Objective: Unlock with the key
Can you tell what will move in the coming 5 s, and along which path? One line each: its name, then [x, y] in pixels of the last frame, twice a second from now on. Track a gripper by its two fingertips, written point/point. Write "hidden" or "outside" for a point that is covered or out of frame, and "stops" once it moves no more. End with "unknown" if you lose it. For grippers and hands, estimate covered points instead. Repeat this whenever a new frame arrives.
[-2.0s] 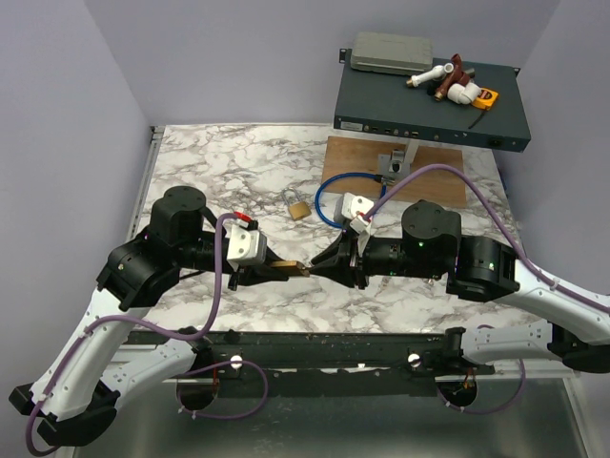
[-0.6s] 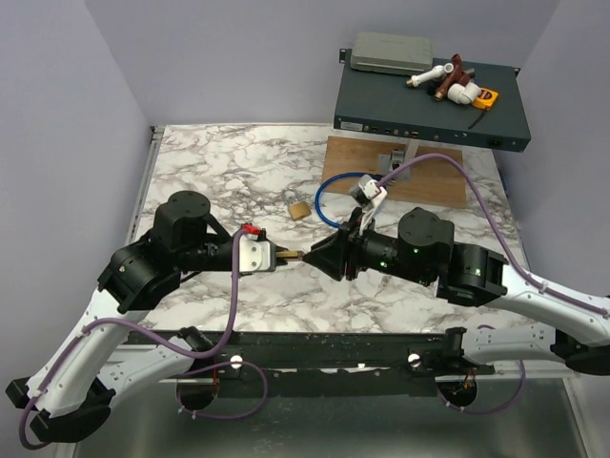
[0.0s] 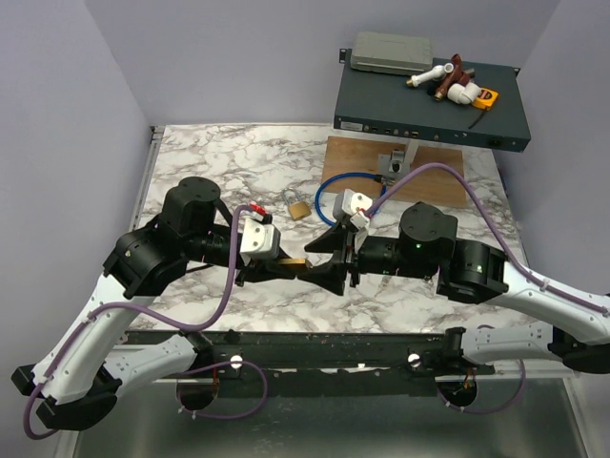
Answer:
brass padlock: [285, 264] [288, 270] [294, 271] [285, 268] [280, 252] [276, 248] [266, 253] stops
small silver key: [312, 266] hidden hidden hidden hidden hidden hidden hidden [278, 265] stops
robot's left gripper: [297, 269]/[296, 275] [297, 268]/[294, 286] [274, 248]/[274, 288] [272, 257]/[271, 279] [261, 251]/[261, 257] [246, 235]/[249, 270] [224, 207]/[242, 238] [216, 209]/[238, 239] [217, 219]/[242, 254] [227, 238]/[248, 276] [235, 242]/[252, 280]
robot's right gripper: [298, 274]/[303, 250] [296, 263]/[296, 261] [301, 263]/[301, 262] [290, 259]/[290, 258] [284, 237]/[285, 236] [279, 241]/[279, 240] [268, 245]/[269, 244] [265, 249]/[275, 247] [294, 204]/[324, 205] [364, 276]/[390, 282] [373, 273]/[395, 279]

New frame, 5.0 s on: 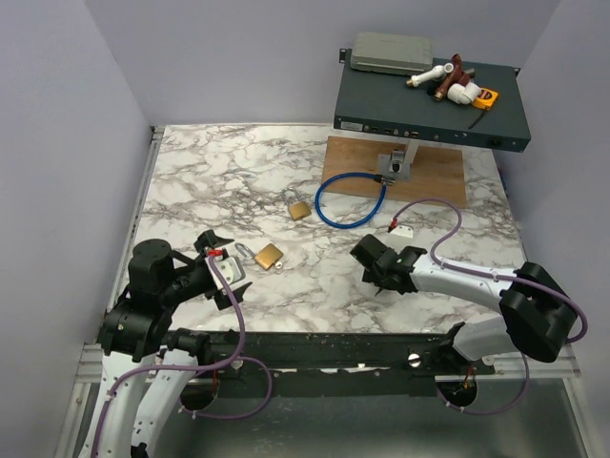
small keys on a ring: [380, 288] [379, 287] [375, 290] [375, 289] [376, 291] [367, 285] [360, 280] [342, 261] [330, 249] [326, 244] [322, 247]
robot's left gripper: [235, 242]/[252, 280] [240, 242]/[255, 281] [244, 247]/[257, 287] [257, 246]/[266, 286] [257, 246]/[267, 288] [257, 246]/[267, 288] [265, 248]/[272, 290] [303, 258]/[307, 294] [318, 258]/[321, 278] [323, 251]/[324, 271] [324, 257]/[324, 258]
robot's right gripper: [373, 274]/[395, 279] [380, 271]/[389, 274] [378, 274]/[378, 274] [367, 267]/[375, 269] [373, 283]/[386, 286] [373, 280]/[373, 280] [365, 275]/[365, 275] [347, 252]/[347, 252] [338, 243]/[338, 243] [332, 237]/[332, 237] [328, 241]/[328, 241]

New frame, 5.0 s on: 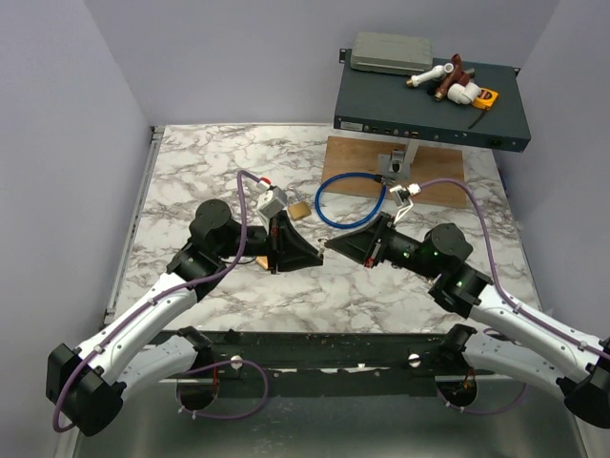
small keys on a ring: [322, 247] [319, 247] [300, 264] [286, 277] [298, 261] [301, 261] [299, 259] [306, 255] [304, 257] [299, 267] [309, 268]
robot's left gripper: [324, 256]/[324, 259] [313, 247]/[313, 248] [284, 267]/[284, 267] [291, 267]/[291, 268] [303, 250]/[303, 250] [305, 248]/[305, 249] [302, 237]/[302, 254] [286, 211]/[289, 258] [285, 226]/[281, 270] [287, 233]/[280, 258] [286, 209]/[283, 244]
robot's right gripper: [328, 241]/[328, 241] [326, 251]/[329, 247] [339, 240]/[346, 230] [316, 265]/[317, 246] [309, 274]/[304, 252] [297, 257]/[297, 255] [295, 254]/[295, 254] [308, 255]/[308, 255] [304, 262]/[304, 262] [299, 271]/[299, 271] [302, 265]/[302, 265]

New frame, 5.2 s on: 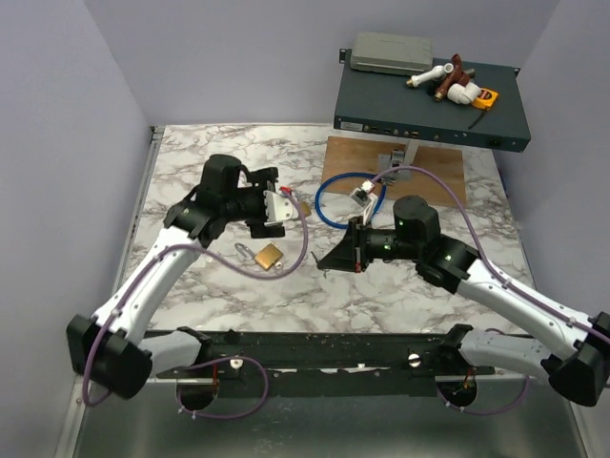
brass padlock: [296, 205] [296, 205] [296, 205] hidden hidden hidden hidden [337, 302] stops
small keys on a ring: [319, 263] [358, 255] [361, 252] [368, 248] [379, 249] [392, 252] [403, 255] [403, 257] [405, 252] [408, 248] [407, 244]
robot's left gripper: [279, 184]/[283, 222] [289, 185]/[289, 192] [294, 196]/[294, 197] [294, 203]/[293, 204] [303, 230]/[302, 232] [329, 273]/[327, 275] [345, 315]/[342, 319] [318, 296]/[316, 304] [330, 278]/[327, 311] [331, 287]/[335, 318] [338, 281]/[340, 312]
robot's right gripper: [319, 264]/[319, 264] [358, 254]/[358, 254] [363, 250]/[363, 250] [368, 247]/[368, 247] [378, 246]/[378, 246] [392, 248]/[392, 248] [403, 252]/[403, 252] [402, 255]/[402, 255] [402, 252]/[402, 252] [408, 245]/[408, 245] [406, 239]/[406, 239]

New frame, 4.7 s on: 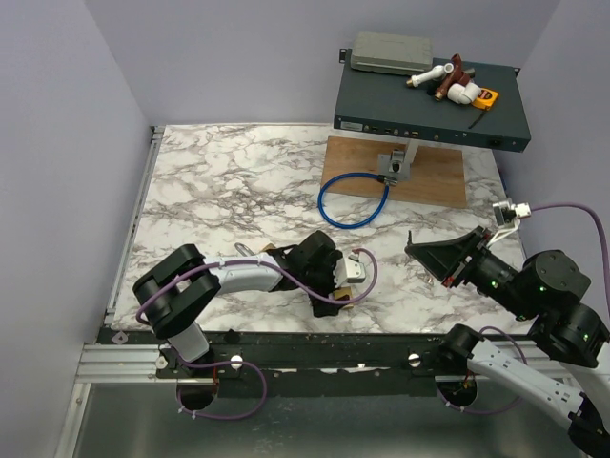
brass padlock: [337, 296] [337, 301] [327, 291] [290, 256] [283, 292] [292, 295] [299, 279] [288, 285] [280, 295] [279, 302] [280, 302]
small keys on a ring: [409, 247] [405, 242] [398, 239] [377, 240] [368, 257] [358, 270] [354, 254] hidden hidden hidden hidden
robot's left gripper: [334, 283]/[338, 314] [341, 285]/[342, 313] [341, 294]/[340, 311] [305, 243]/[298, 269] [303, 287]/[291, 314] [308, 278]/[297, 308] [308, 265]/[304, 288] [303, 267]/[302, 274] [299, 294]/[296, 302] stops
robot's right gripper: [409, 244]/[409, 244] [404, 237]/[404, 237] [406, 235]/[406, 235] [376, 238]/[376, 238] [366, 263]/[366, 263] [358, 268]/[358, 268] [358, 251]/[358, 251] [341, 263]/[341, 263] [331, 273]/[331, 273] [331, 289]/[331, 289] [328, 298]/[328, 298]

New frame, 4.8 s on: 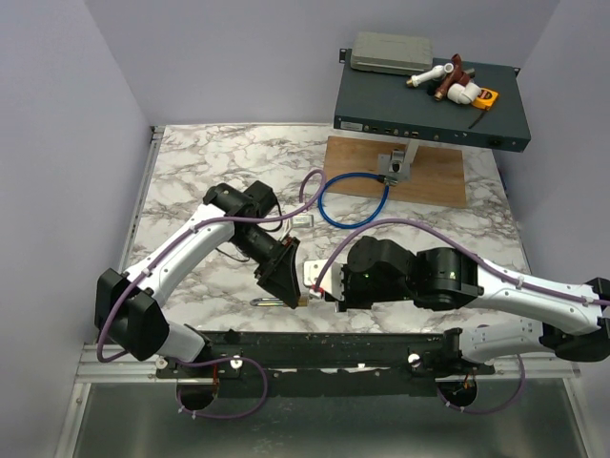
brass padlock: [279, 302] [281, 302] [281, 302] [281, 302] [281, 302] [279, 305] [278, 302] [285, 298] [305, 291] [317, 288] [320, 289]
robot's left gripper: [300, 299]/[298, 305] [302, 298]/[300, 303] [302, 300]/[301, 305] [303, 299]/[301, 304] [302, 300]/[301, 304] [300, 302]/[299, 307] [300, 302]/[297, 309] [291, 278]/[295, 292] [309, 280]/[309, 299] [332, 277]/[333, 304] [337, 239]/[332, 283]
robot's right gripper: [330, 293]/[330, 293] [326, 299]/[326, 299] [323, 297]/[323, 297] [324, 297]/[324, 297] [322, 299]/[322, 299] [314, 304]/[314, 304] [308, 301]/[308, 301] [347, 283]/[347, 283] [369, 269]/[369, 269] [385, 262]/[385, 262] [368, 268]/[368, 268]

